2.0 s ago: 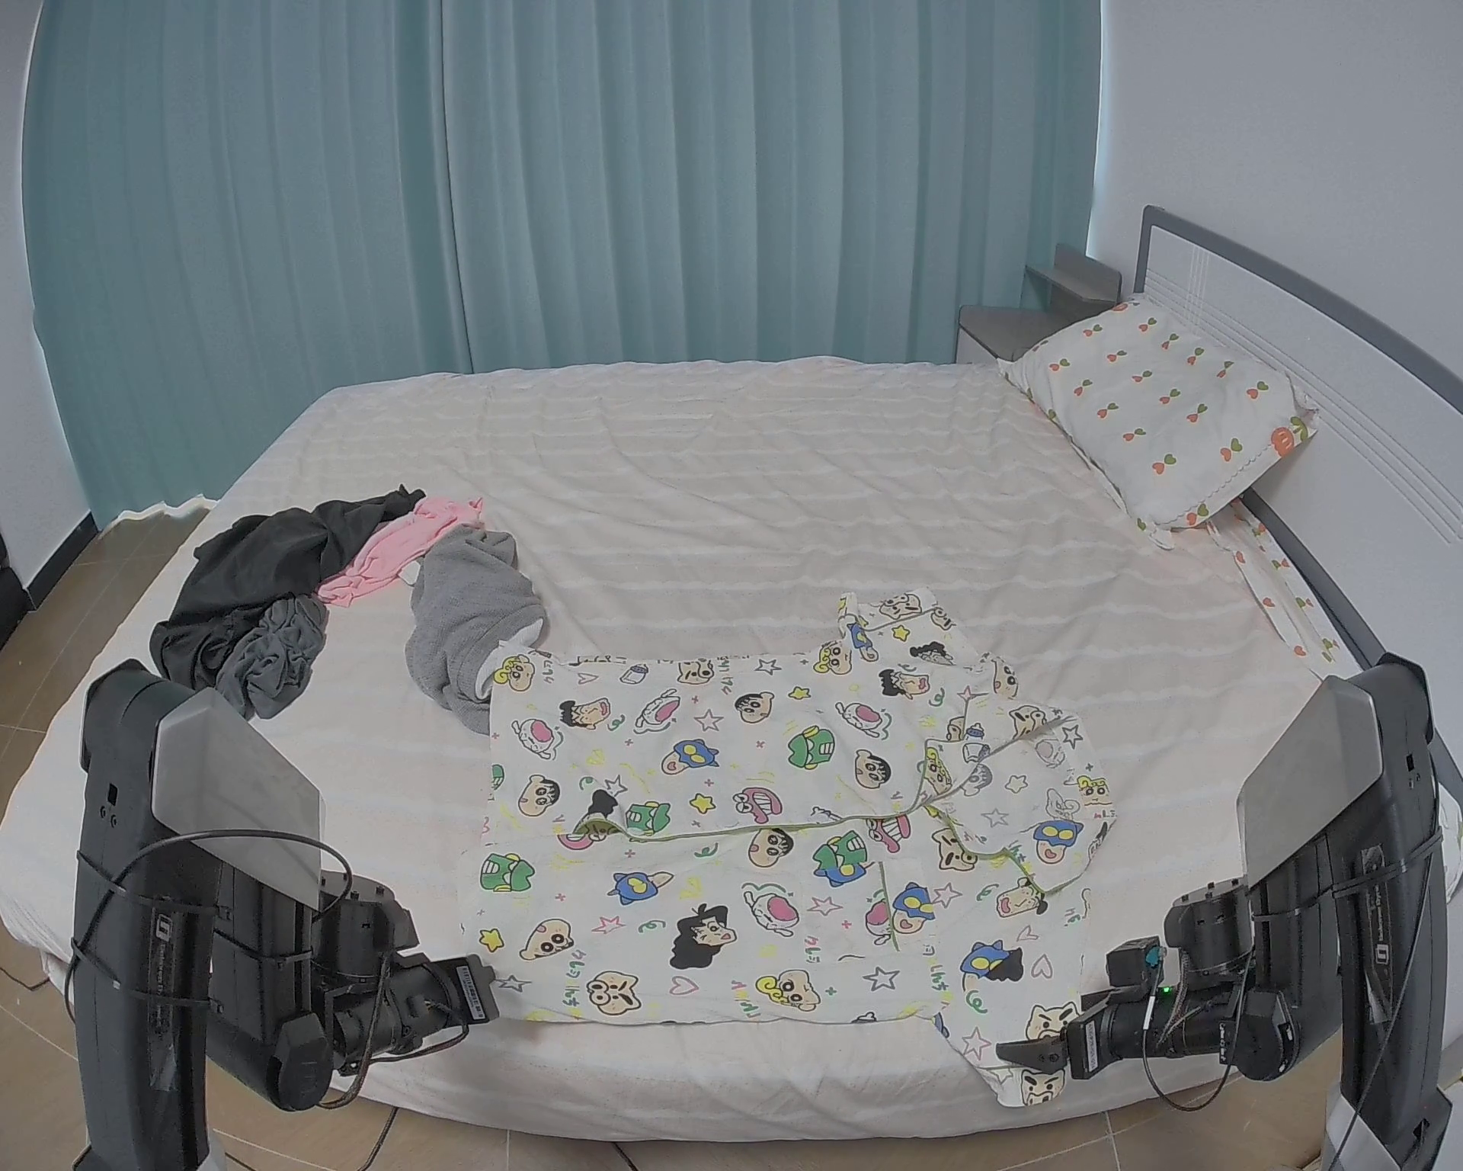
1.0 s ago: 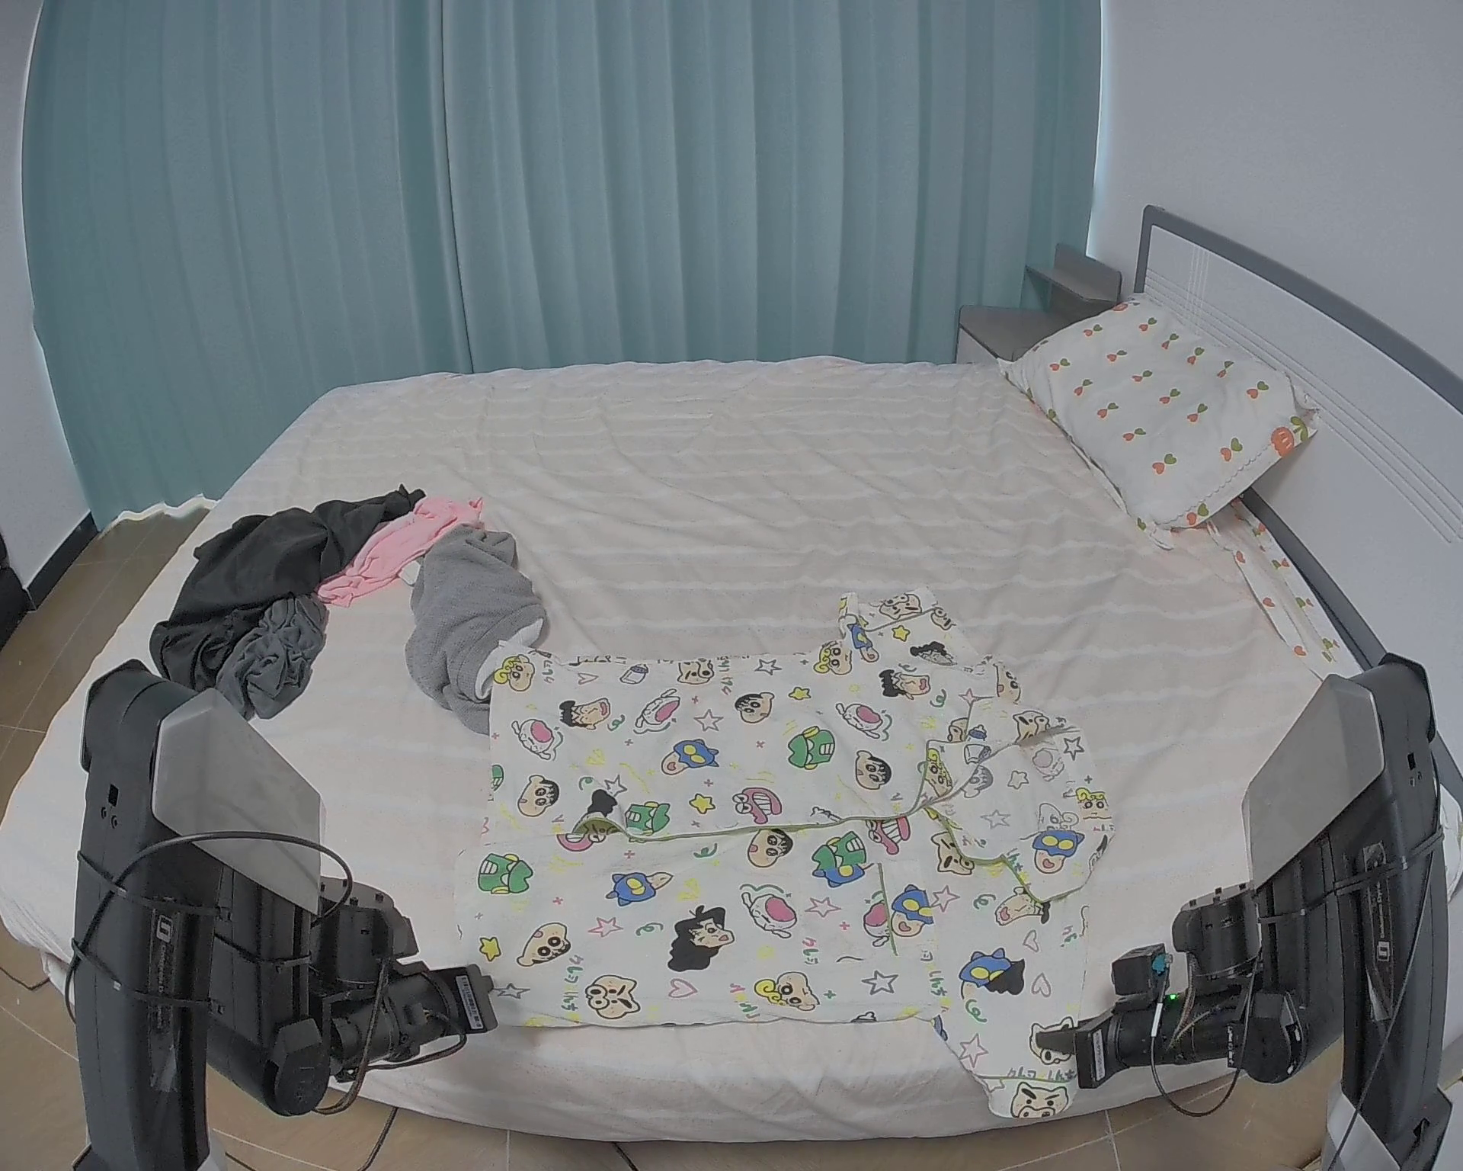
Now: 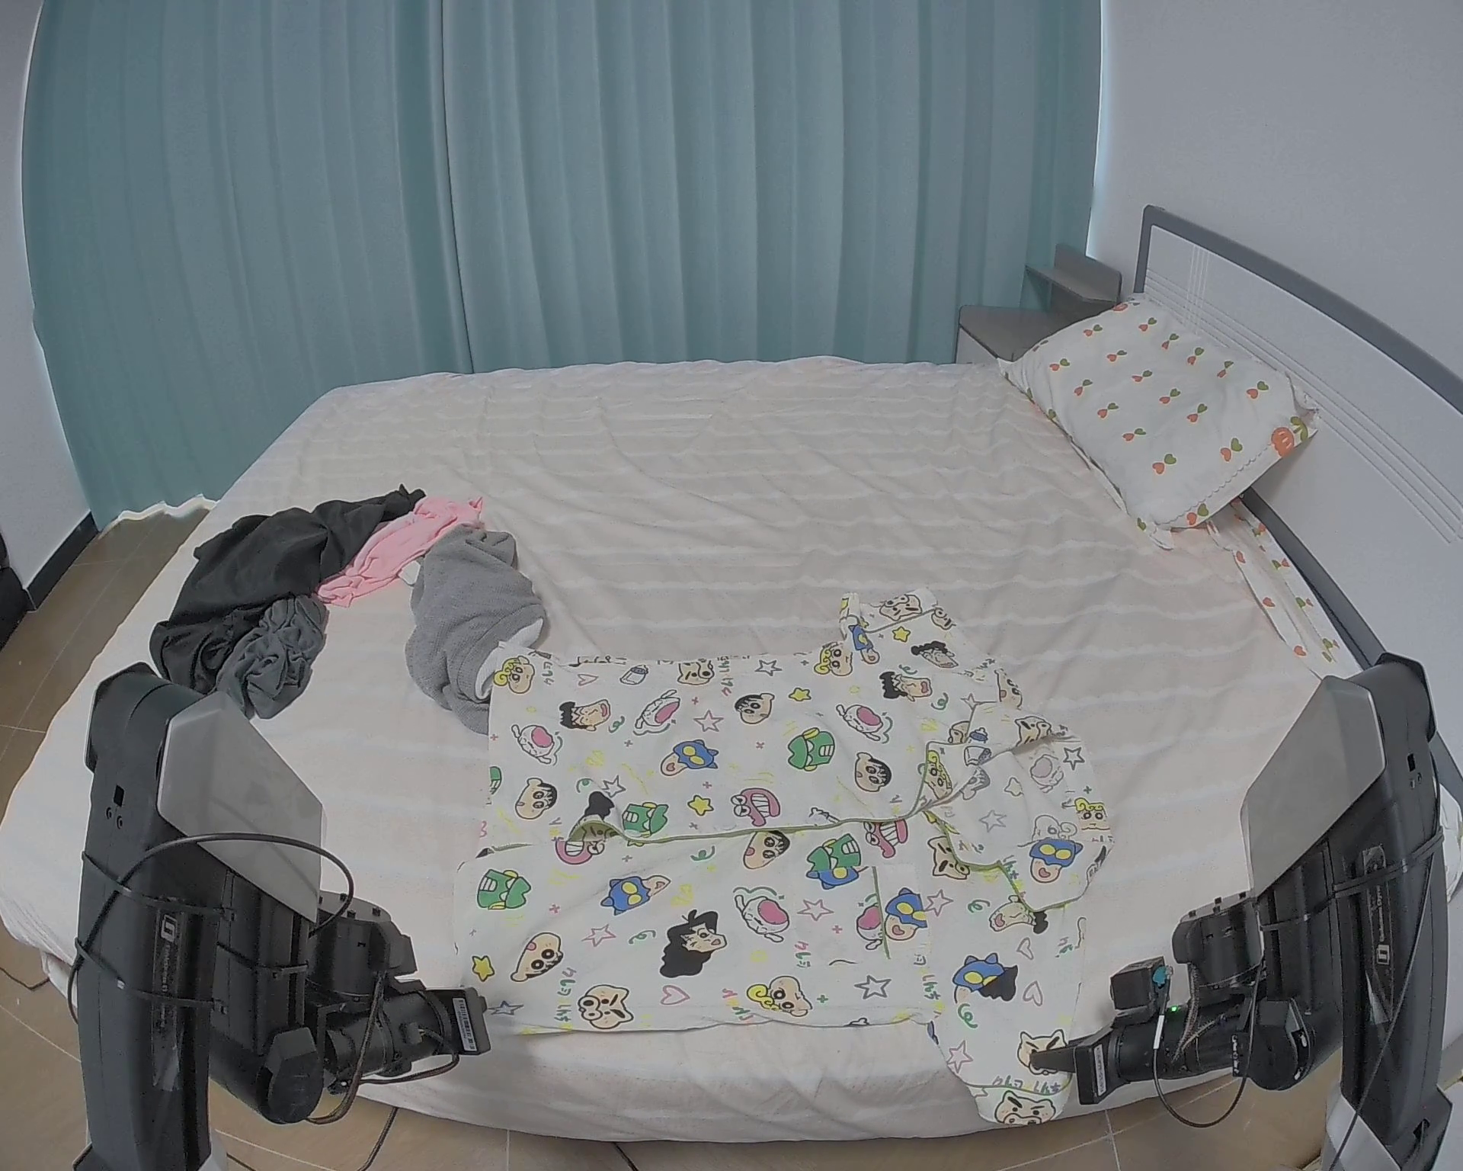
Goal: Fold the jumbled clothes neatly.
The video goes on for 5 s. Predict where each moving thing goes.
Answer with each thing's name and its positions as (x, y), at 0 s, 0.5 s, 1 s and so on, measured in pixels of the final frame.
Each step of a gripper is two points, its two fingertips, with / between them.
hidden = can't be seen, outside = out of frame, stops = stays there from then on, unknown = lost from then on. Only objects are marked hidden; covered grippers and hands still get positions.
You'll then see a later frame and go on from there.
white cartoon-print pajama shirt: (791, 846) (791, 849) (791, 844) (791, 840) (799, 824) (793, 804) (789, 788) (787, 773) stops
robot's left gripper: (472, 1003)/(477, 1003) (469, 1009)/(474, 1010) (459, 1020)/(464, 1020) (482, 958)/(487, 957) (477, 880)/(482, 878) (484, 853)/(489, 852) (494, 813)/(499, 811) (515, 772)/(520, 768) (509, 770)/(513, 766) (513, 772)/(517, 768) (501, 789)/(534, 757)
robot's right gripper: (1036, 1060)/(1039, 1058) (1046, 1081)/(1049, 1080) (1053, 1079)/(1057, 1077) (1058, 1013)/(1061, 1011) (1067, 935)/(1069, 933) (1062, 845)/(1065, 844) (1054, 794)/(1057, 794) (1057, 746)/(1060, 746) (1063, 740)/(1066, 740) (1051, 743)/(1054, 744) (1041, 758)/(1047, 759)

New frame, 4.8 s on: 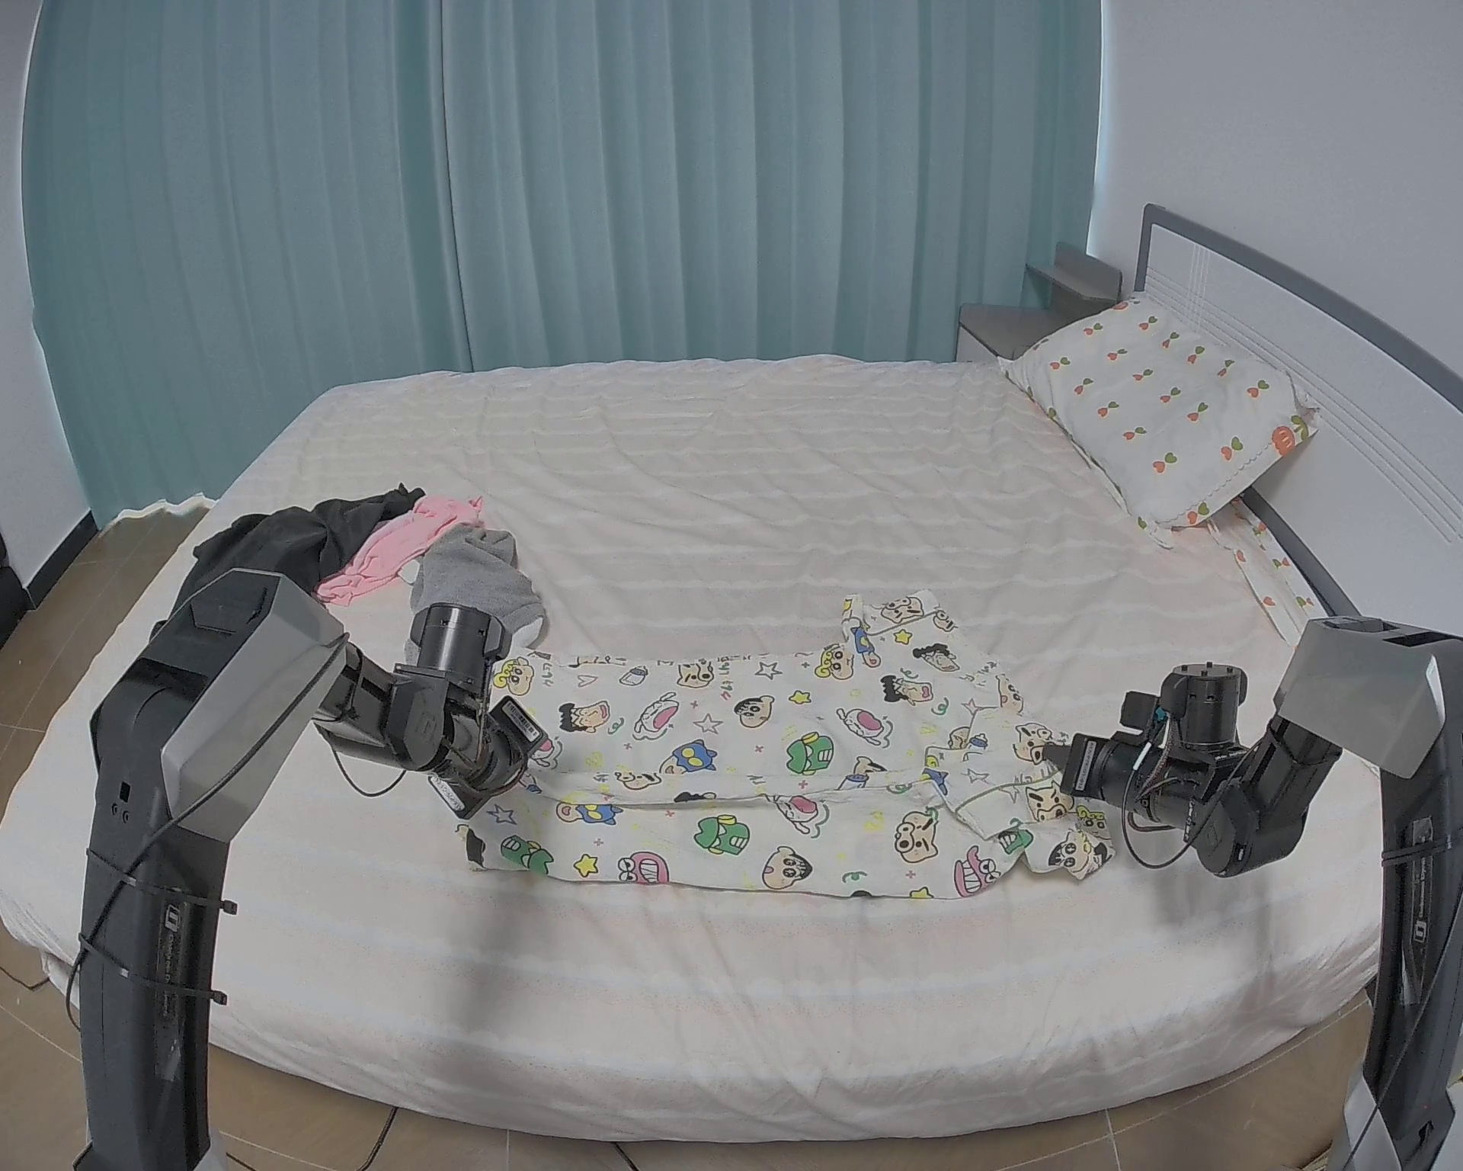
robot's left gripper: (515, 772)/(519, 768) (480, 802)/(545, 736) (439, 777)/(492, 686) (432, 831)/(460, 724) (443, 885)/(467, 777) (465, 875)/(489, 776) (473, 890)/(500, 794) stops
robot's right gripper: (1046, 750)/(1049, 751) (1023, 734)/(1085, 747) (1068, 690)/(1125, 742) (1013, 711)/(1061, 786) (1021, 781)/(1089, 818) (1027, 834)/(1092, 838) (1059, 841)/(1066, 841) (1079, 860)/(1082, 860) (1057, 864)/(1124, 851) (1085, 802)/(1153, 799) (989, 791)/(1052, 832)

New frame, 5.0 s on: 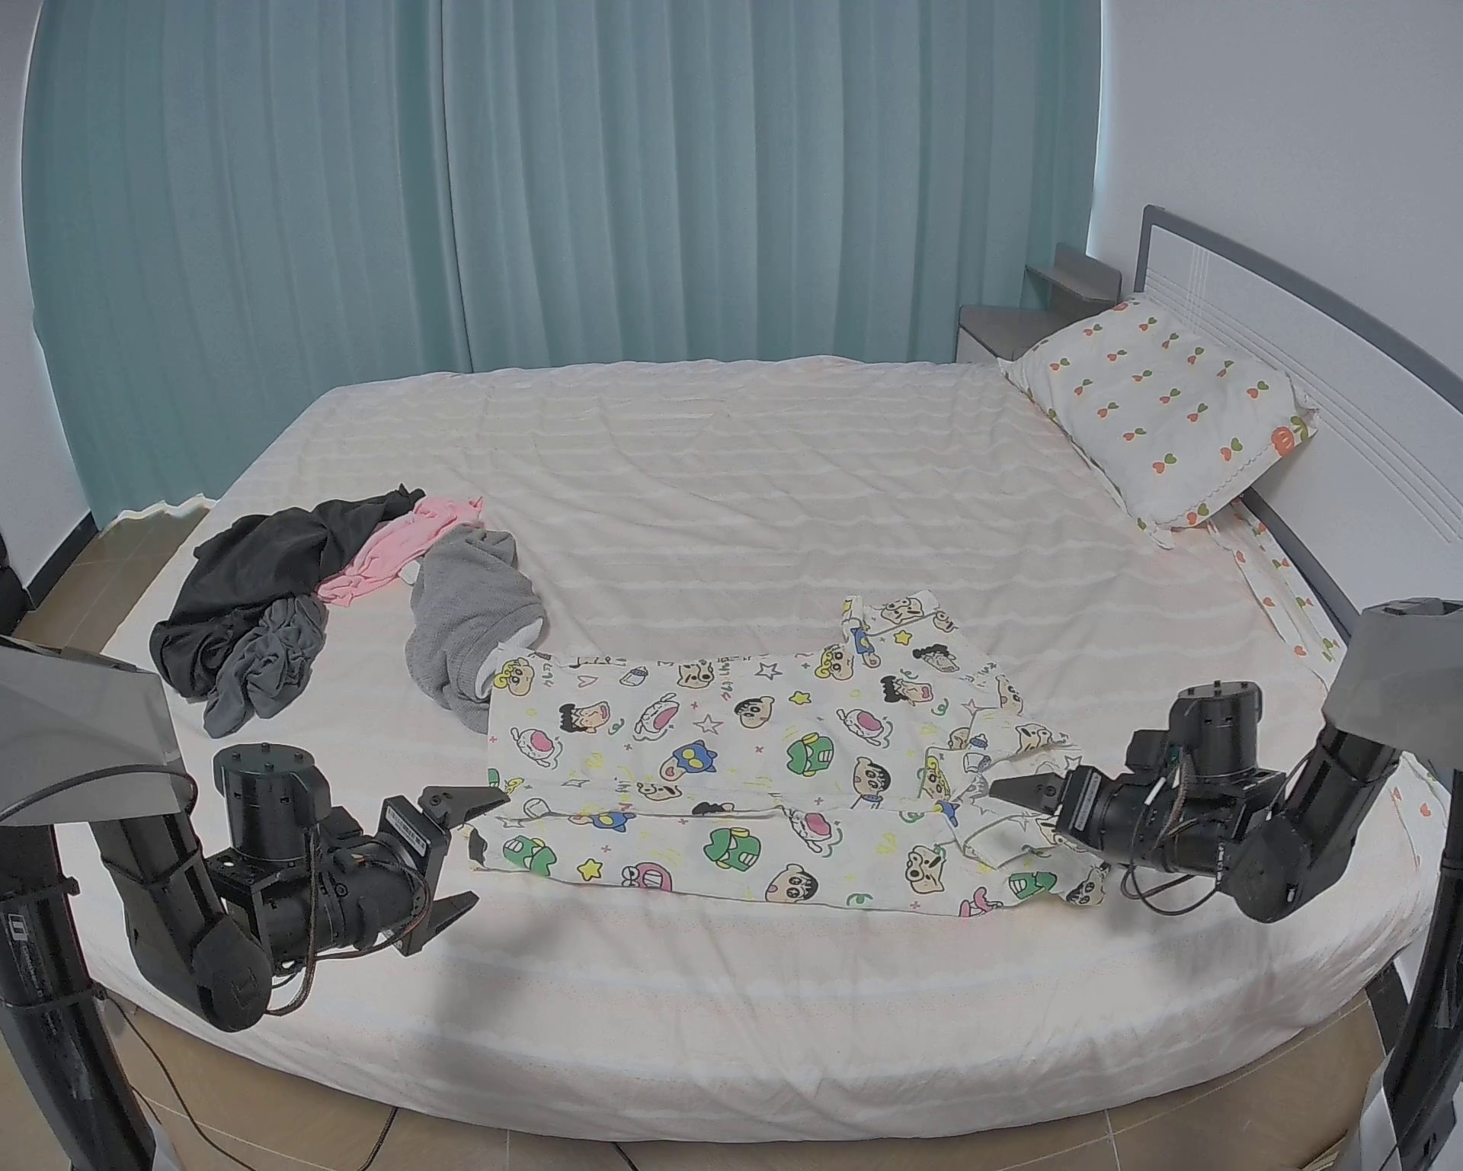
robot's right gripper: (989, 791)/(1052, 832) (975, 812)/(1037, 863) (986, 806)/(1043, 856) (1018, 814)/(1021, 817) (1016, 790)/(1019, 793) (967, 819)/(1033, 859) (1015, 816)/(1096, 867) (1022, 787)/(1094, 834) (1062, 826)/(1065, 828) (1066, 832)/(1069, 835) (1033, 842)/(1088, 881)

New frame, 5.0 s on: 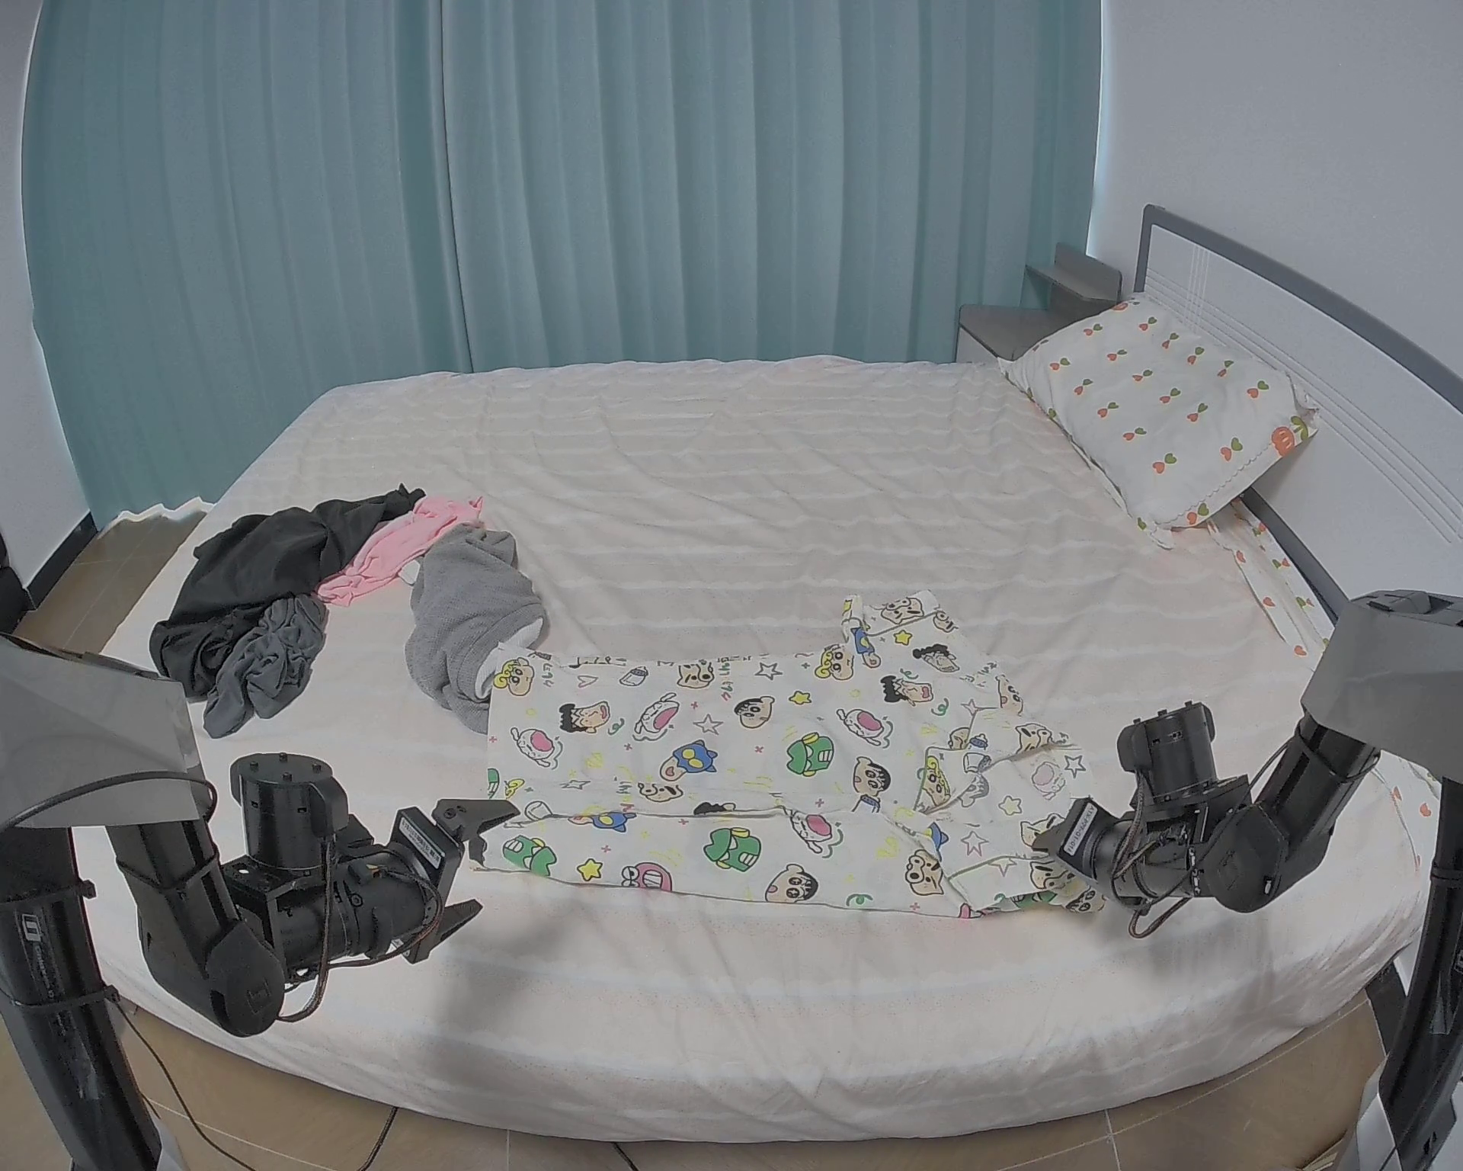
white cartoon-print pajama shirt: (791, 775) (791, 775) (791, 775) (791, 776) (791, 778) (793, 805) (794, 832) (795, 849) stops
robot's left gripper: (478, 903)/(513, 812) (479, 903)/(514, 812) (479, 903)/(514, 812) (479, 903)/(514, 812) (476, 902)/(510, 811) (475, 904)/(512, 816) (496, 900)/(558, 826) (523, 879)/(603, 819) (528, 889)/(615, 831) (537, 885)/(628, 836) (546, 902)/(641, 861)
robot's right gripper: (1033, 842)/(1088, 881) (1015, 807)/(1093, 857) (949, 818)/(1028, 862) (952, 808)/(1027, 859) (965, 780)/(1028, 848) stops

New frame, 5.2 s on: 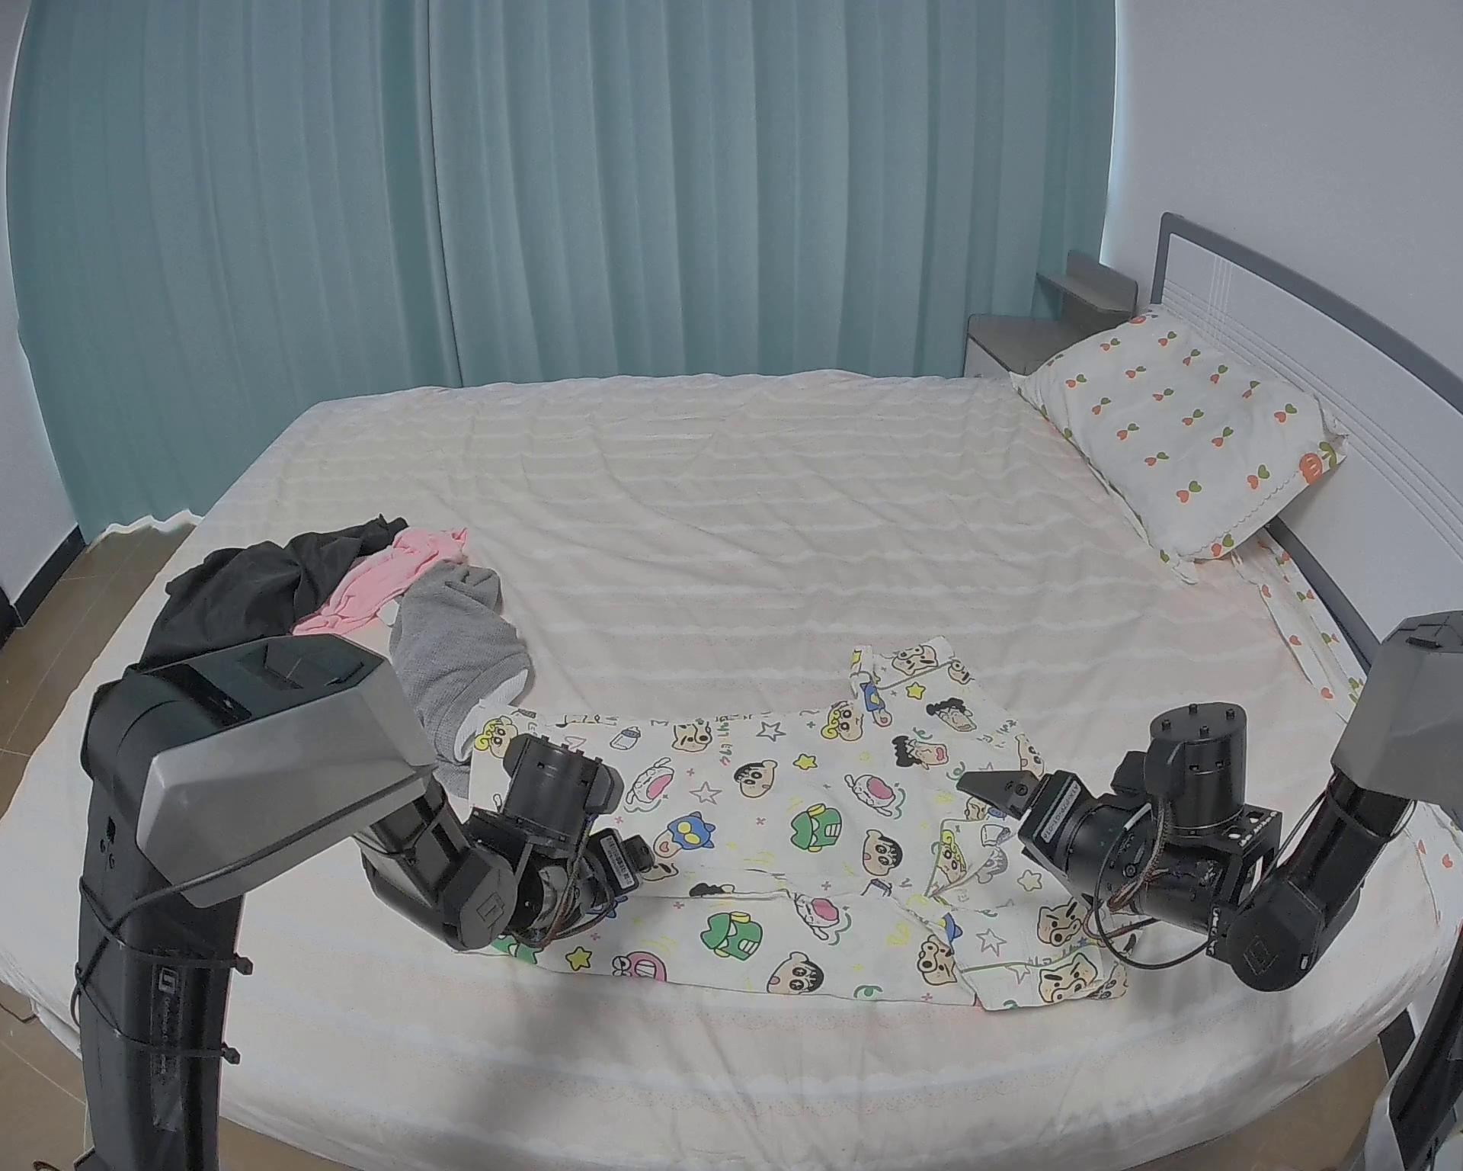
robot's left gripper: (549, 891)/(642, 850) (523, 814)/(607, 763) (565, 845)/(654, 790) (615, 880)/(712, 832) (639, 902)/(740, 860) (613, 870)/(711, 832) (575, 809)/(667, 769) (533, 790)/(622, 755) (500, 815)/(584, 803) (481, 829)/(562, 829) (482, 849)/(562, 850)
robot's right gripper: (965, 782)/(1027, 847) (964, 783)/(1026, 848) (963, 787)/(1026, 851) (963, 788)/(1026, 852) (963, 788)/(1025, 852) (962, 790)/(1025, 854) (962, 793)/(1024, 856) (961, 796)/(1024, 859) (960, 802)/(1024, 864) stops

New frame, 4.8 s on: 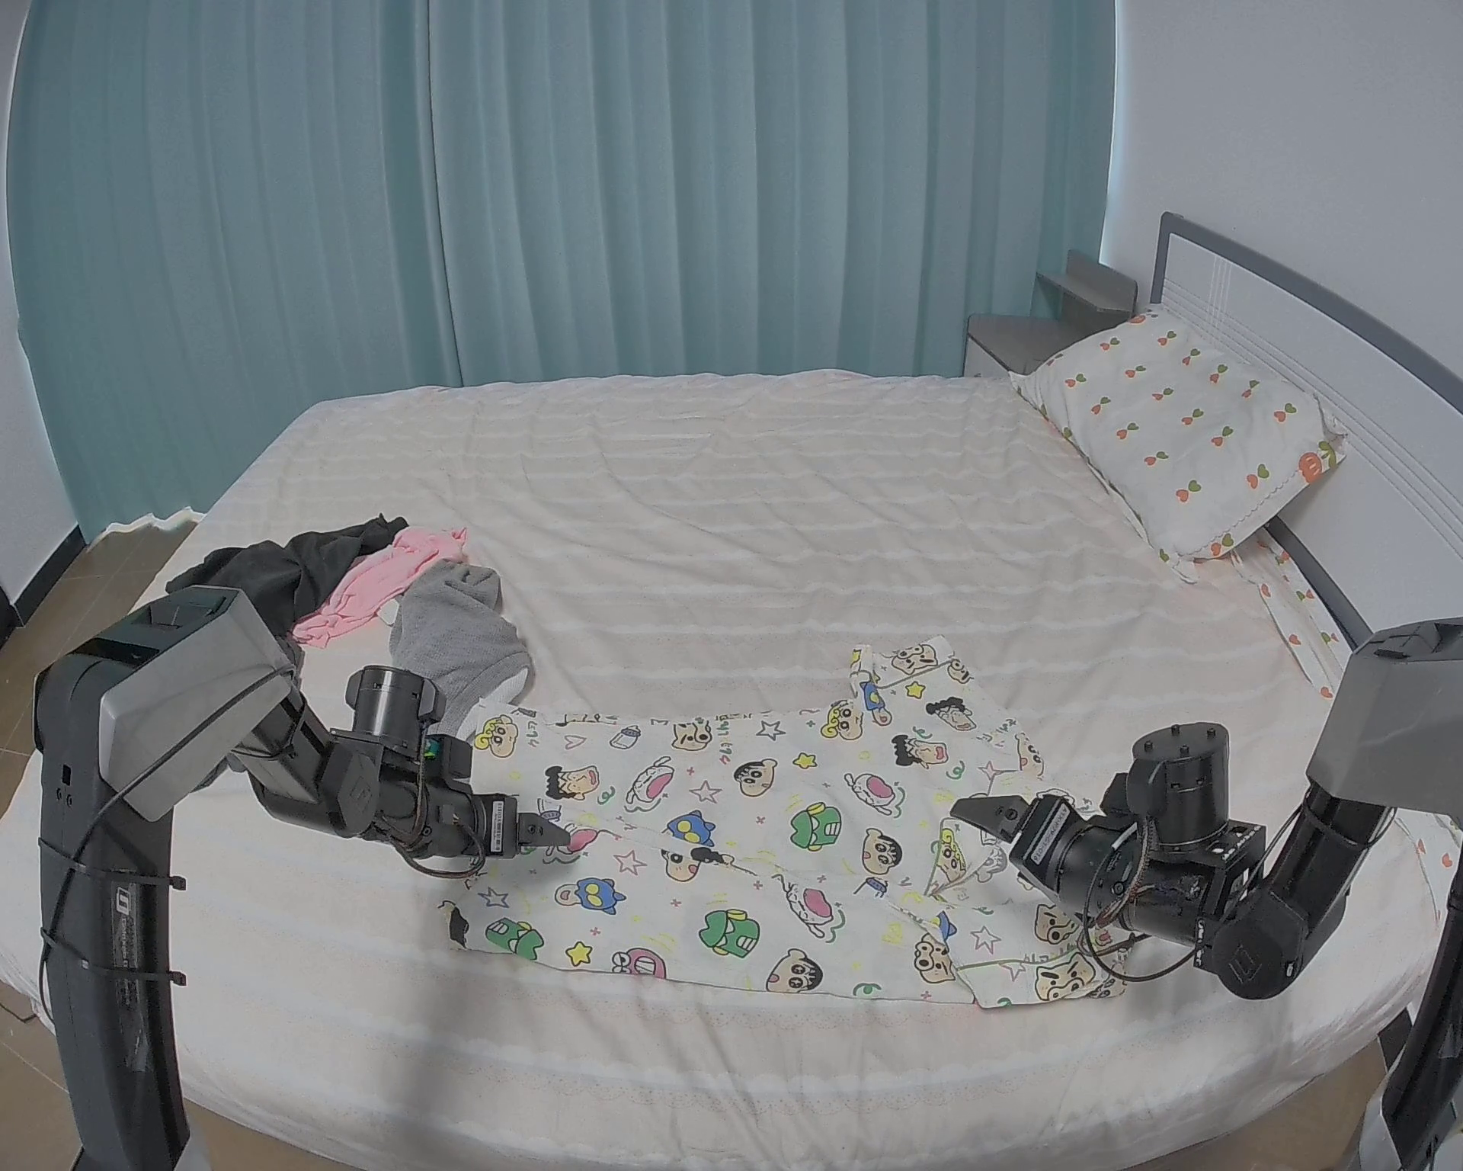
robot's left gripper: (480, 840)/(561, 840) (483, 858)/(561, 860) (510, 873)/(514, 873) (491, 879)/(495, 879) (481, 881)/(497, 881) (466, 877)/(550, 877) (479, 827)/(561, 827) (505, 842)/(547, 844) (504, 843)/(508, 843) (483, 850)/(519, 852) (469, 859)/(545, 863)

